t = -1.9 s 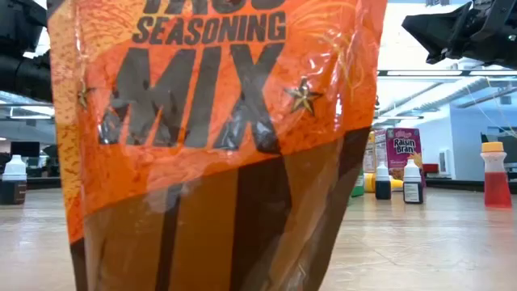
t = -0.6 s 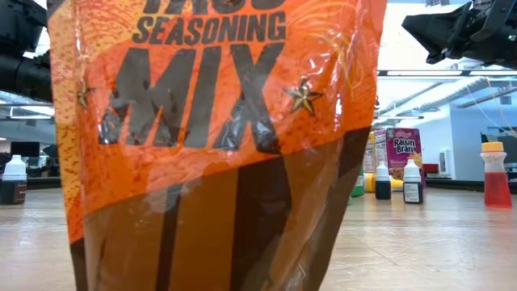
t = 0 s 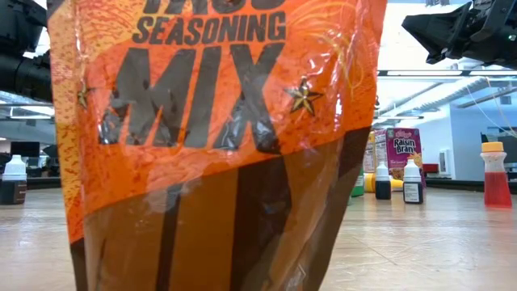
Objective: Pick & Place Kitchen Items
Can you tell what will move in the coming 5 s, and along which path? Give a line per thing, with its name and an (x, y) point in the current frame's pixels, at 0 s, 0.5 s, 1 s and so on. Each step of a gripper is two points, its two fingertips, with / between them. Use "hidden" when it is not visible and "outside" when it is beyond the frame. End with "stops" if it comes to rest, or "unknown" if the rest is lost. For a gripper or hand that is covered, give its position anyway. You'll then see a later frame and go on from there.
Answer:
left gripper: (133, 97)/(125, 97) (133, 97)/(125, 97) (133, 97)/(125, 97) (133, 94)/(125, 94) (133, 88)/(125, 88) stops
right gripper: (402, 25)/(406, 17) (401, 25)/(406, 17) (400, 27)/(405, 19) (396, 33)/(400, 25) (376, 62)/(374, 59) (372, 83)/(369, 81) (385, 97)/(383, 94) (395, 106)/(393, 104) (400, 113)/(397, 111) (403, 121)/(401, 118) (407, 128)/(404, 125)

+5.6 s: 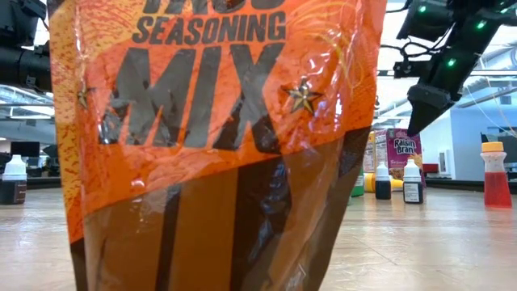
purple Raisin Bran cereal box: (400, 158) (394, 158) (387, 157) (381, 157) (367, 155) hidden hidden hidden hidden hidden hidden
yellow bottle: (376, 183) (376, 183) (376, 183) (376, 183) (376, 183) (376, 183) (372, 183) (367, 183) (362, 183) stops
right gripper: (411, 137)/(407, 133) (408, 140)/(404, 136) (405, 143)/(402, 139) (402, 146)/(399, 142) (384, 147)/(382, 143) (366, 145)/(363, 142) (353, 144)/(351, 140) (346, 143)/(343, 140) (343, 118)/(341, 115) (327, 82)/(325, 79) (285, 81)/(284, 79)

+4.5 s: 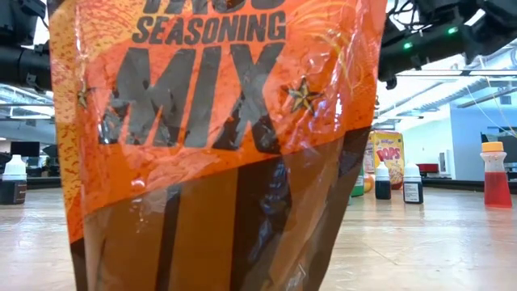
right gripper: (327, 82)/(325, 79) (285, 81)/(284, 79) (256, 105)/(256, 101) (244, 136)/(245, 133) (242, 145)/(244, 141) (242, 141)/(251, 137) (269, 127)/(280, 124) (331, 112)/(336, 109) (373, 113)/(362, 110) (386, 127)/(372, 124) (382, 138)/(373, 135)

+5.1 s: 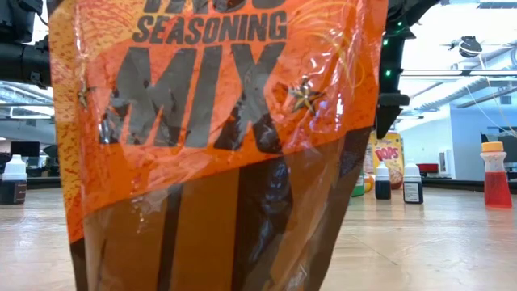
yellow Corn Pops cereal box: (384, 160) (384, 160) (384, 159) (378, 141) hidden hidden hidden hidden hidden hidden hidden
right gripper: (380, 140)/(373, 137) (378, 143)/(374, 140) (378, 143)/(376, 141) (361, 110)/(358, 108) (326, 79)/(324, 77) (293, 83)/(290, 80) (265, 99)/(263, 96) (258, 127)/(256, 124) (258, 141)/(256, 138) (272, 127)/(259, 123) (308, 112)/(289, 108)

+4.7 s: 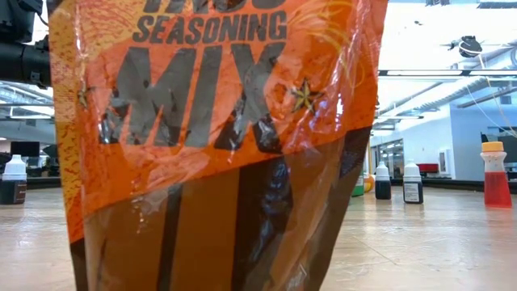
left gripper: (133, 75)/(125, 75) (133, 75)/(125, 75) (133, 75)/(125, 75) (133, 75)/(125, 75) (133, 75)/(125, 75) (133, 75)/(125, 75) (133, 75)/(125, 75) (133, 75)/(125, 75) (133, 75)/(125, 75) (134, 68)/(126, 68) (135, 61)/(127, 61)
right gripper: (279, 117)/(263, 113) (327, 109)/(307, 105) (353, 132)/(330, 127) (372, 154)/(346, 147) (368, 173)/(344, 167) (369, 187)/(349, 183) (383, 191)/(369, 187) (381, 152)/(370, 149) (355, 119)/(344, 115) (327, 113)/(316, 110) (309, 121)/(298, 118)

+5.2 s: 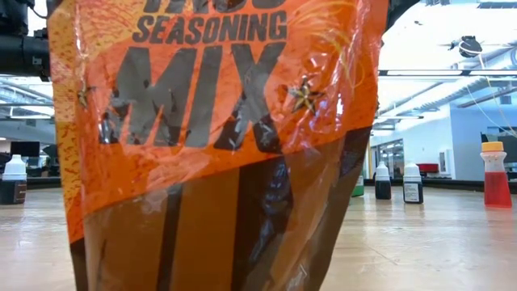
right gripper: (307, 129)/(296, 126) (315, 156)/(304, 153) (330, 179)/(318, 176) (327, 191)/(315, 188) (326, 192)/(307, 188) (324, 185)/(303, 181) (320, 145)/(299, 140) (335, 104)/(318, 95) (362, 69)/(352, 53) (402, 65)/(405, 27) (448, 106)/(439, 63)

